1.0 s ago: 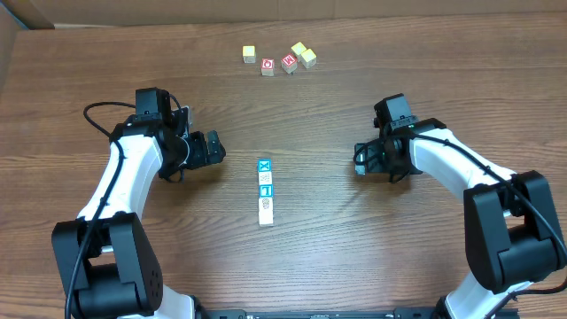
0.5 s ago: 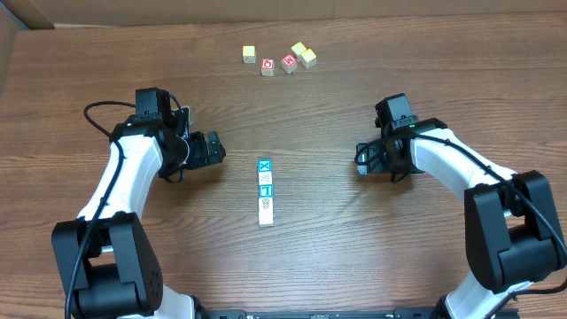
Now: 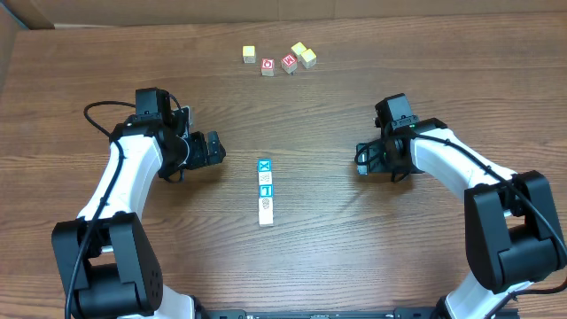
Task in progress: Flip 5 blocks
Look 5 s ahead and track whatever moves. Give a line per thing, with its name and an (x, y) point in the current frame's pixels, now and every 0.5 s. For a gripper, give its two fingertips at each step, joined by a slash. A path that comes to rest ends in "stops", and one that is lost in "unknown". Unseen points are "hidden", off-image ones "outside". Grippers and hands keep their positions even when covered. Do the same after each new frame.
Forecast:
robot's left gripper: (183, 165)/(220, 154) (183, 165)/(220, 154) (183, 165)/(220, 154) (183, 164)/(220, 154) (183, 164)/(220, 154) (183, 164)/(220, 154) (183, 164)/(220, 154) (183, 164)/(221, 154) (183, 164)/(221, 154) (171, 146)/(212, 136) (121, 160)/(181, 156)
robot's right gripper: (362, 164)/(401, 163) (367, 131)/(411, 129) (435, 141)/(494, 134) (468, 188)/(528, 185) (469, 181)/(531, 167) (435, 174)/(486, 164) (415, 183)/(463, 174) stops

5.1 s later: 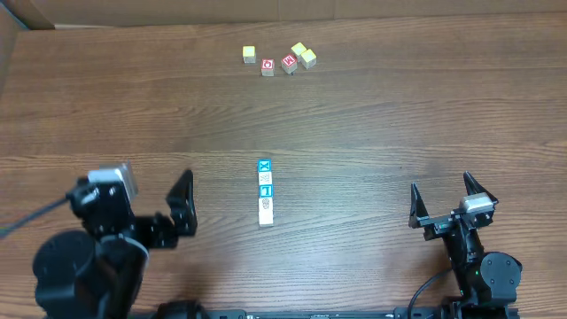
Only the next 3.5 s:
robot's left gripper: (125, 177)/(184, 172) (140, 211)/(196, 210) (101, 190)/(174, 195) (146, 175)/(198, 176) (160, 190)/(205, 185) stops

